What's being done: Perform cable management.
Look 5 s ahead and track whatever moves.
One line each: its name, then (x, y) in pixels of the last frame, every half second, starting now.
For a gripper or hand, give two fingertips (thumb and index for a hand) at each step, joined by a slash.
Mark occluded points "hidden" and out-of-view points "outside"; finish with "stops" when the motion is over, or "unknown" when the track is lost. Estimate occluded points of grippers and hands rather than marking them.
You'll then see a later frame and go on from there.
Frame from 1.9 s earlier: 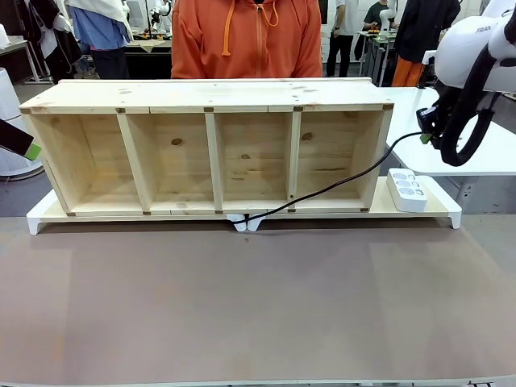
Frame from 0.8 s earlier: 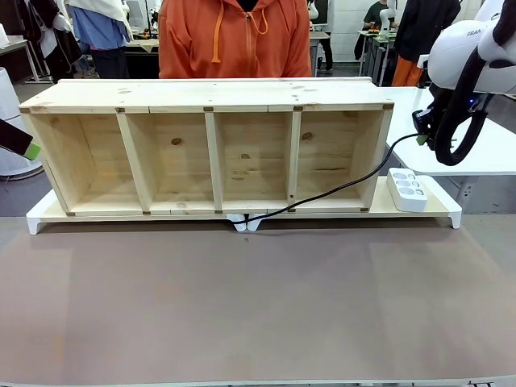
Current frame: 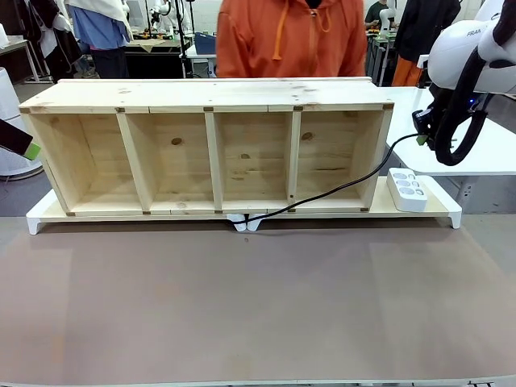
black power cable: (334, 190) (334, 190) (334, 189) (333, 189) (333, 189) (335, 193) (339, 196) (343, 199) (348, 201) (355, 205) (353, 218)
human hand: outside (416, 126)/(411, 147) (412, 129)/(412, 144) (411, 128)/(411, 142) (412, 129)/(410, 142) (414, 132)/(414, 150) (418, 136)/(420, 149) (422, 140)/(427, 149) (429, 146)/(436, 150) (444, 156)/(453, 161) (446, 163)/(454, 169)
robot's right gripper: (426, 144)/(420, 145) (426, 144)/(420, 145) (426, 144)/(420, 145) (426, 144)/(420, 145) (435, 142)/(413, 145) (442, 139)/(410, 143) stops

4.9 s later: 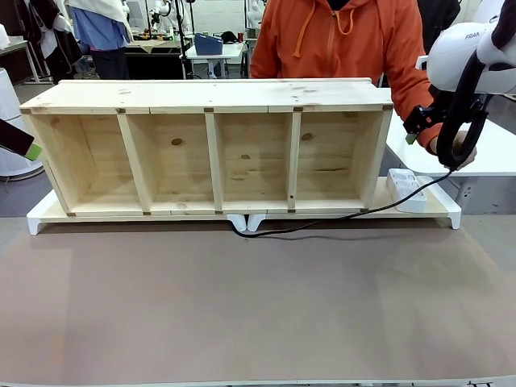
black power cable: (354, 214) (349, 234) (380, 267) (386, 287) (376, 287) (377, 286) (378, 284) (379, 283) (380, 283) (381, 278) (381, 278)
human hand: (450, 162)/(458, 168) (428, 168)/(437, 173) (473, 158)/(485, 167) (451, 147)/(454, 158) (404, 159)/(409, 168) (398, 166)/(405, 175) (397, 167)/(406, 177) (397, 167)/(407, 174) (394, 168)/(401, 176) (390, 168)/(399, 174) (390, 161)/(396, 166)

